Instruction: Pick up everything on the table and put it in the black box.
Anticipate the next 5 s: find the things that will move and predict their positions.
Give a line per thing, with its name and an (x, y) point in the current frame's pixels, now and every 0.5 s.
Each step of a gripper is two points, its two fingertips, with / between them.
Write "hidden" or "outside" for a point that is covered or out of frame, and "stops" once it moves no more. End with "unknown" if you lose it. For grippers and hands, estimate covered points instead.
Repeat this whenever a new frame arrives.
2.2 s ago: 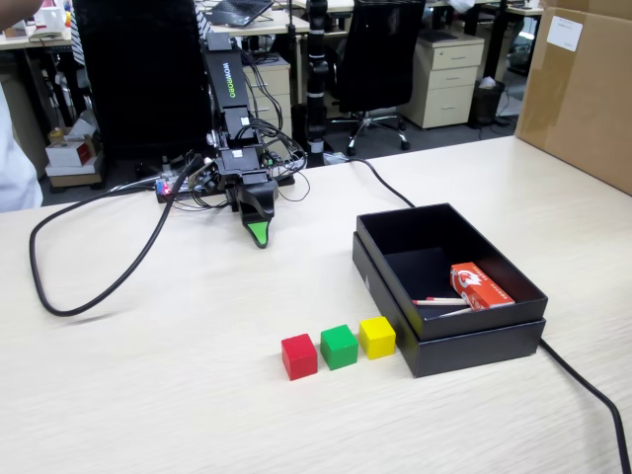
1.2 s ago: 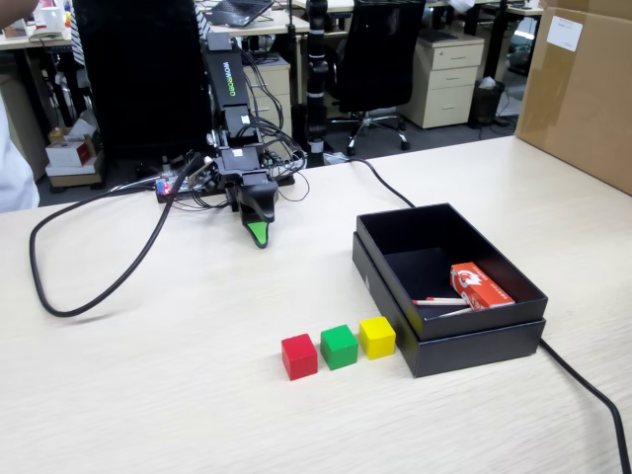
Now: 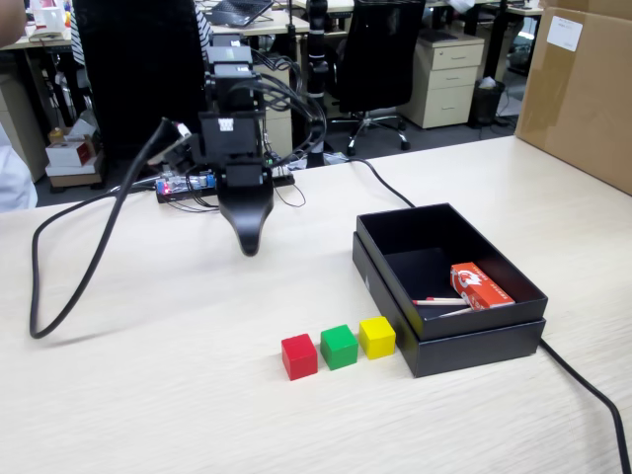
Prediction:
red cube: (299, 356) (299, 356) (299, 356) (289, 325) (314, 295) (393, 267) (429, 261) (432, 270) stops
robot gripper: (249, 248)/(251, 254) (282, 320)/(288, 332) (293, 336)/(308, 362) (285, 318)/(294, 338) (311, 295)/(319, 311) (386, 266)/(402, 280) (417, 248)/(451, 257) (364, 256)/(396, 262) (330, 283)/(350, 294) (330, 315)/(348, 334) (327, 333)/(342, 354)

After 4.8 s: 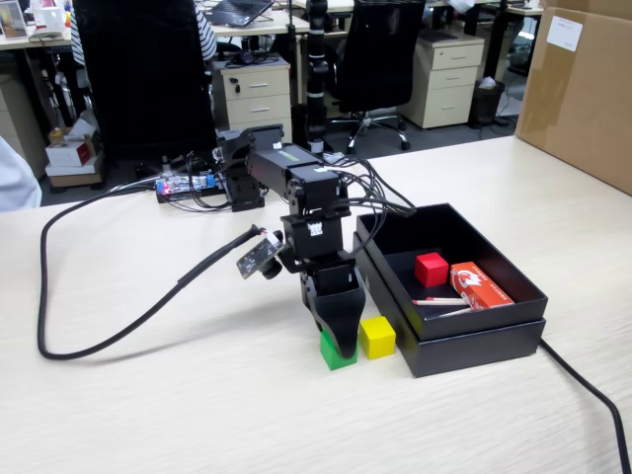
green cube: (339, 347) (328, 333) (393, 183) (399, 245) (404, 270) (405, 276) stops
yellow cube: (377, 337) (377, 337) (377, 337) (377, 337) (377, 337) (377, 337) (376, 336) (374, 334) (371, 331) (386, 286) (409, 237)
robot gripper: (330, 334)/(348, 357) (324, 331)/(334, 349) (385, 189)/(411, 194) (390, 246)/(414, 256) (387, 236)/(422, 240) (358, 230)/(383, 229) (353, 256)/(376, 262) (356, 290)/(380, 305) (359, 322)/(383, 344) (379, 286)/(400, 301) (400, 239)/(425, 250)

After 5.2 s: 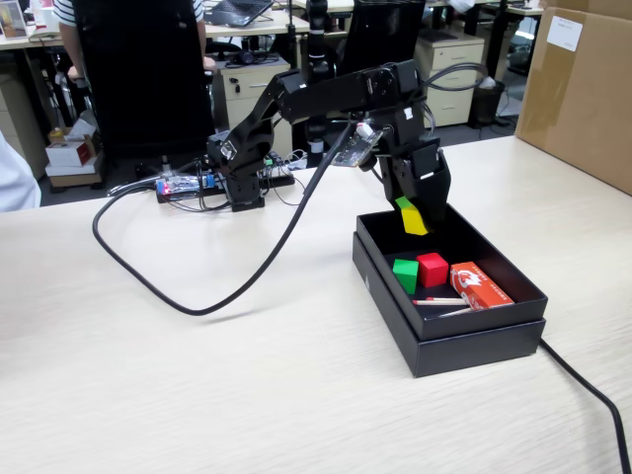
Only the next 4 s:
yellow cube: (418, 217) (412, 250) stops
robot gripper: (409, 220)/(434, 230) (402, 242)/(427, 254) (402, 206)/(441, 203) (320, 206)/(335, 196) (268, 220)/(270, 206) (265, 244)/(269, 224) (266, 246)/(271, 219) stops

